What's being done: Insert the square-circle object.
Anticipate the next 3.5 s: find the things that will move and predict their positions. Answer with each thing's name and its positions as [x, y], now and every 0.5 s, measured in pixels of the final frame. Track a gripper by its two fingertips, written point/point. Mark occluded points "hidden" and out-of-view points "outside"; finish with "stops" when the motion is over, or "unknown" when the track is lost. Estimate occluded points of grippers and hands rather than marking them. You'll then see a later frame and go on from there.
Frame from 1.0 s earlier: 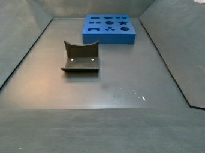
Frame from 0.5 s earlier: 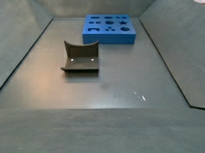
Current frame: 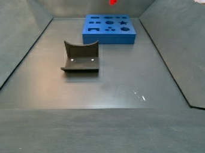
red two-pronged peg: [113, 1] [114, 4] [116, 5] [119, 6] [121, 7] [123, 8] [122, 8] [121, 8]
robot gripper: outside outside outside outside [123, 4]/[122, 2] [124, 5]/[124, 3] [123, 6]/[123, 4] [121, 8]/[121, 6]

